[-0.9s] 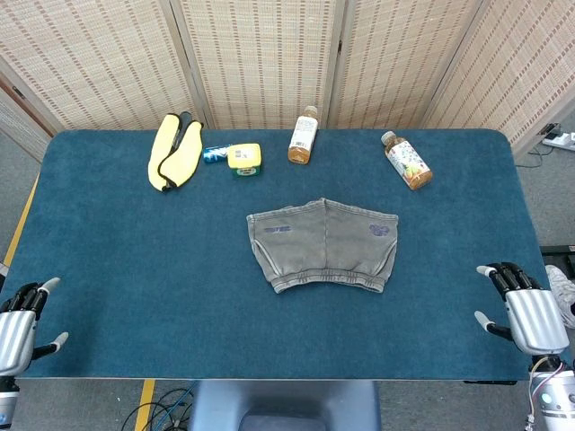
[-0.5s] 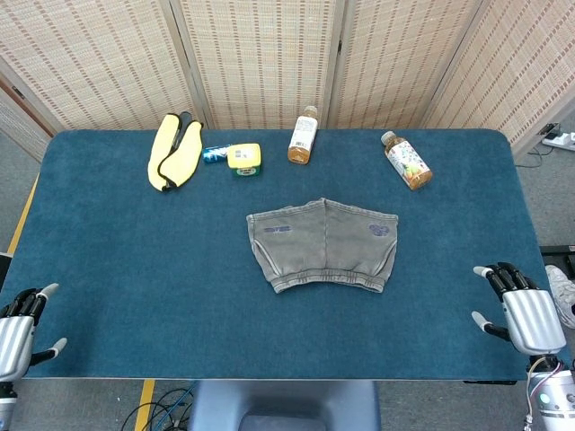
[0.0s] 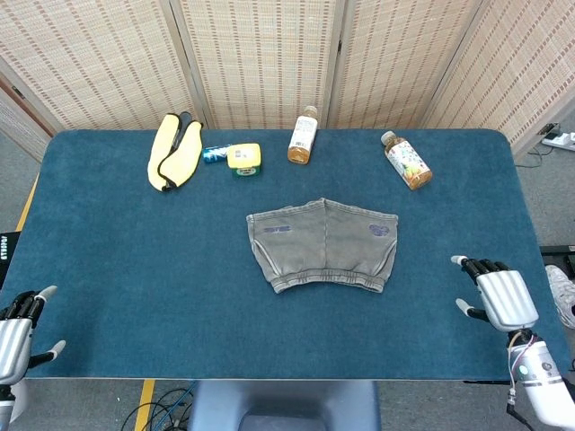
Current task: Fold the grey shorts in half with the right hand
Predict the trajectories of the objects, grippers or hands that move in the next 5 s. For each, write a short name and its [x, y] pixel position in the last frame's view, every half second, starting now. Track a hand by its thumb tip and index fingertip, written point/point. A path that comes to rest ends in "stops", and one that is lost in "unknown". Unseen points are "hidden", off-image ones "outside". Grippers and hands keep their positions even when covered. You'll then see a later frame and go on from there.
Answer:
grey shorts: [323, 244] [323, 244] [323, 244] [323, 244] [323, 244] [328, 246] [341, 254] [325, 252] [314, 248] stops
left robot hand: [64, 343]/[56, 287] [60, 348]/[50, 293] [61, 349]/[51, 294] [60, 351]/[49, 296] [59, 352]/[49, 297] [64, 350]/[54, 295] [68, 350]/[59, 295] [64, 352]/[54, 298] [57, 357]/[47, 303] stops
right robot hand: [457, 301]/[452, 259] [421, 276]/[408, 241] [396, 270]/[382, 239] [392, 267]/[376, 239] [392, 263]/[377, 242] [399, 265]/[384, 243] [408, 269]/[392, 248] [361, 251]/[342, 231] [310, 251]/[293, 232] [292, 267]/[276, 252] [292, 257]/[269, 235]

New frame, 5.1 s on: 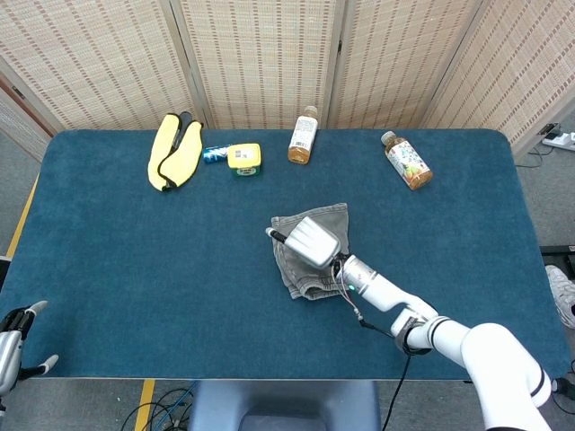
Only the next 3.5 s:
left robot hand: [57, 356]/[46, 303] [67, 346]/[58, 292] [72, 345]/[64, 291] [67, 350]/[59, 296] [69, 349]/[61, 294] [72, 346]/[65, 292] [71, 344]/[64, 290] [76, 337]/[70, 283]
right robot hand: [292, 254]/[268, 231] [332, 253]/[310, 229] [332, 271]/[311, 254] [301, 298]/[279, 284] [313, 274]/[292, 258] [327, 261]/[308, 241] [346, 263]/[327, 230] [406, 253]/[394, 219]

